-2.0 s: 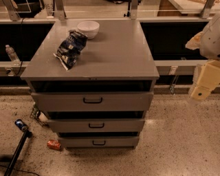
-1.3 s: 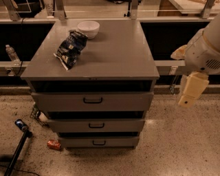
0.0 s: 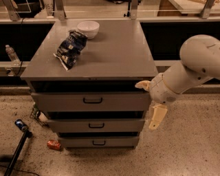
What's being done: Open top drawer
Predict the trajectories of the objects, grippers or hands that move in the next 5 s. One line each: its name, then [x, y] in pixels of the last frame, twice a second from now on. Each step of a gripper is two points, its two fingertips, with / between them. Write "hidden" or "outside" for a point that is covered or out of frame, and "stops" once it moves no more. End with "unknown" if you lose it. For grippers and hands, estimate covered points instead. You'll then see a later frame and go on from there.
robot gripper: [135, 86]/[152, 129] [130, 89]/[144, 130] [124, 91]/[136, 132] [118, 90]/[129, 128] [114, 88]/[124, 125] [111, 89]/[120, 122] [110, 93]/[115, 114] [113, 95]/[120, 120] [116, 92]/[122, 122] [118, 86]/[124, 122] [118, 85]/[122, 122]

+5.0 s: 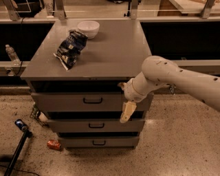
grey top drawer: [92, 97] [92, 97] [92, 101] [91, 104] stops
robot gripper: [118, 85]/[122, 122] [116, 89]/[118, 115] [117, 99]/[118, 114] [119, 106]/[120, 114] [121, 104]/[122, 110] [128, 96]/[135, 117] [136, 89]/[149, 123] [135, 94]/[141, 113] [135, 101]/[137, 103] [135, 101]/[136, 103] [132, 101]/[133, 103]

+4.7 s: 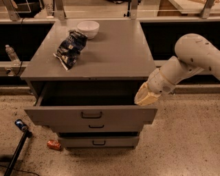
grey top drawer: [91, 103] [91, 103] [91, 103] [91, 103] [91, 103] [91, 103] [91, 105] [90, 108] [90, 111] [89, 114] [89, 117]
robot gripper: [135, 101]/[136, 103] [130, 101]/[131, 103] [124, 99]/[125, 101] [120, 98]/[121, 100] [119, 99]/[120, 101] [117, 101]/[118, 103] [117, 105]/[118, 107] [119, 110]/[120, 112] [123, 118]/[124, 120] [126, 124]/[127, 126] [127, 127]/[129, 130]

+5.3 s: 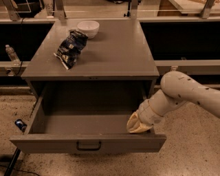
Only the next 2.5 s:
robot gripper: [127, 129]/[129, 132] [125, 130]/[126, 133] [123, 129]/[125, 131] [120, 120]/[122, 122] [120, 111]/[121, 114] [120, 105]/[122, 108]

